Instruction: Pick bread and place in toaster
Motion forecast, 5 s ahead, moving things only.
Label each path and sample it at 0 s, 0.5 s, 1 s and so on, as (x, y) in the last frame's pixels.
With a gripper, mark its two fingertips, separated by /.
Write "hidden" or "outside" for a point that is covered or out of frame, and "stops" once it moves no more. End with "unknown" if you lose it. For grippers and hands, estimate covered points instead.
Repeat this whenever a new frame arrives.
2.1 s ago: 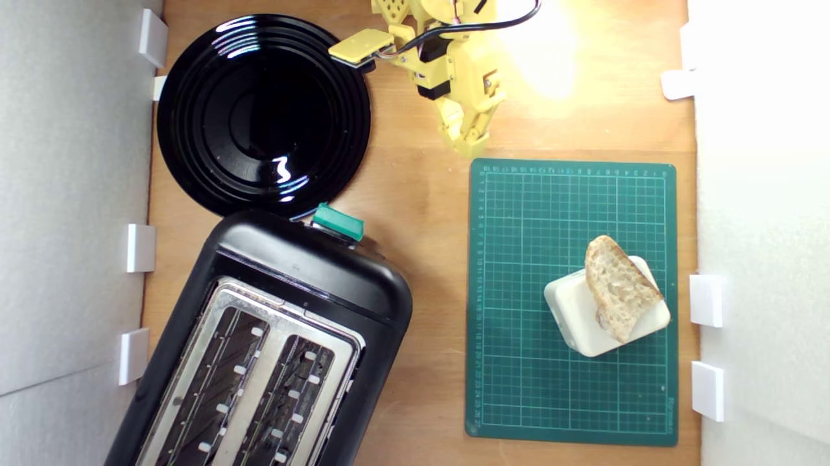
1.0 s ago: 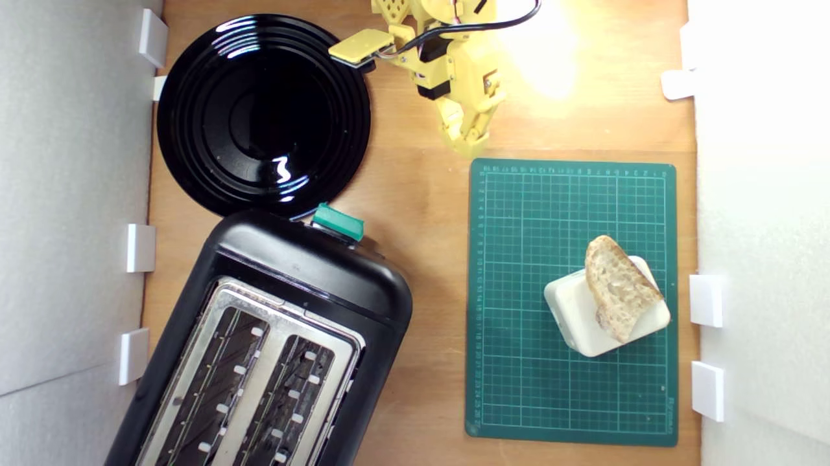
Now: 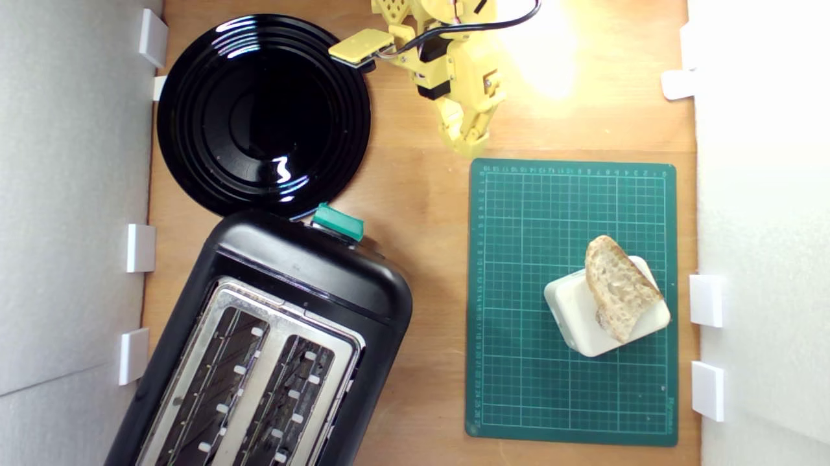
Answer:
yellow gripper: (462, 148)/(471, 153) (462, 148)/(471, 153) (462, 148)/(471, 153) (460, 148)/(469, 153) (466, 166)/(477, 172) (498, 194)/(511, 200) (518, 204)/(532, 210) (530, 208)/(547, 214) (545, 213)/(573, 220) (550, 216)/(587, 225) (550, 221)/(590, 230)

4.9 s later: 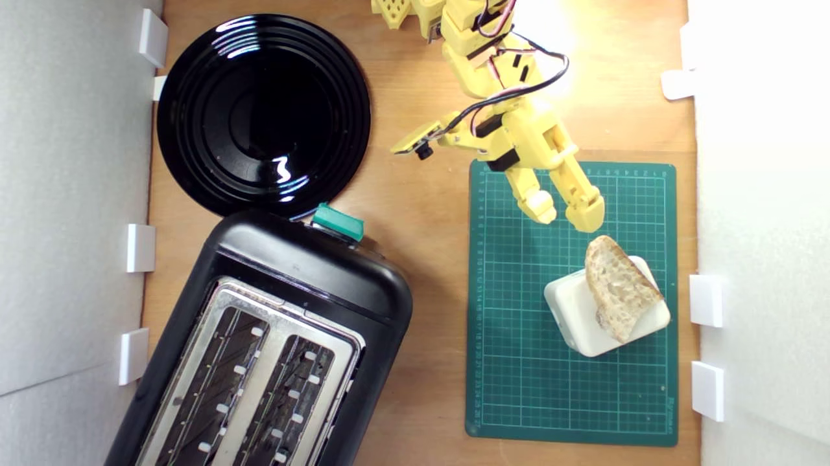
slice of bread: (620, 289) (620, 289) (620, 289) (620, 289) (620, 289) (620, 289) (620, 289) (628, 296) (638, 306) (652, 326) (608, 344)
yellow gripper: (549, 220)/(589, 229) (553, 225)/(593, 234) (565, 232)/(606, 242) (573, 243)/(616, 252) (579, 253)/(624, 263) (584, 259)/(627, 270) (591, 260)/(618, 268) (597, 263)/(622, 271) (603, 267)/(629, 274) (603, 273)/(634, 272) (551, 274)/(600, 270)

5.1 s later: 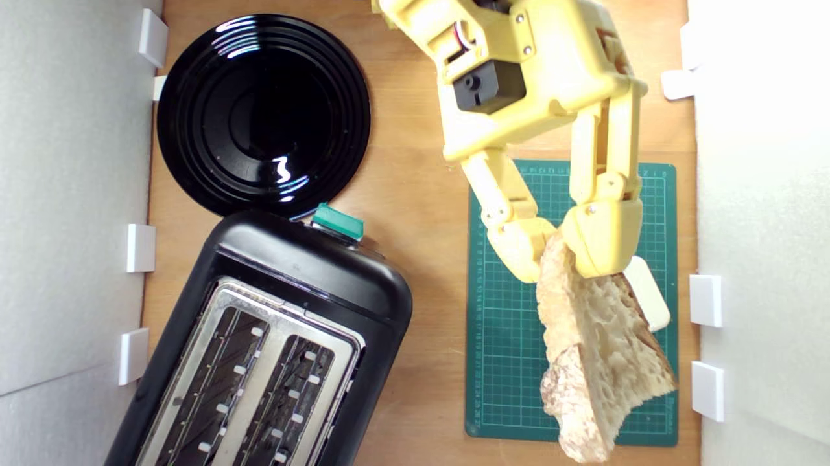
slice of bread: (597, 347) (473, 275) (366, 232) (281, 236) (255, 253) (238, 261) (215, 285) (202, 313) (206, 325) (212, 337) (212, 357)
yellow gripper: (538, 274)/(591, 269) (435, 212)/(489, 215) (341, 174)/(393, 185) (265, 179)/(314, 198) (242, 199)/(288, 219) (226, 208)/(270, 228) (205, 230)/(248, 252) (191, 257)/(234, 280) (196, 274)/(237, 296) (201, 291)/(240, 312) (201, 310)/(241, 330)

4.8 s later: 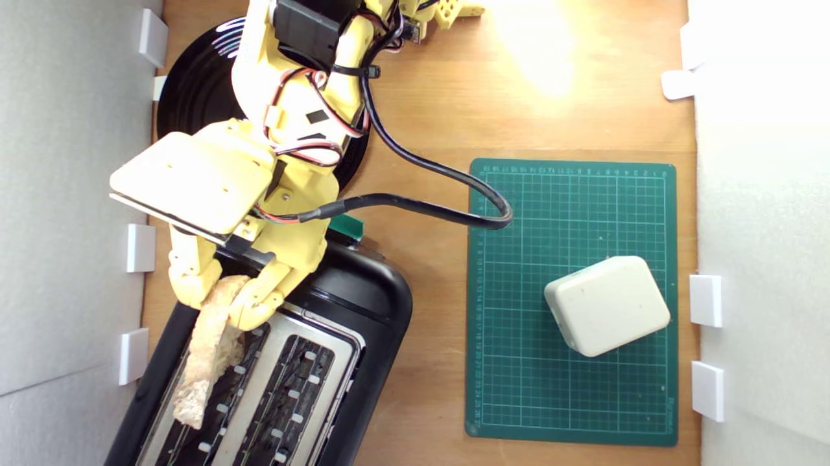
slice of bread: (211, 349) (214, 369) (235, 355) stops
yellow gripper: (198, 304)/(239, 325) (204, 318)/(245, 337) (178, 299)/(261, 335) (240, 256)/(345, 296) (370, 235)/(456, 262) (410, 179)/(476, 197) (438, 153)/(463, 160) (438, 145)/(449, 148) stops

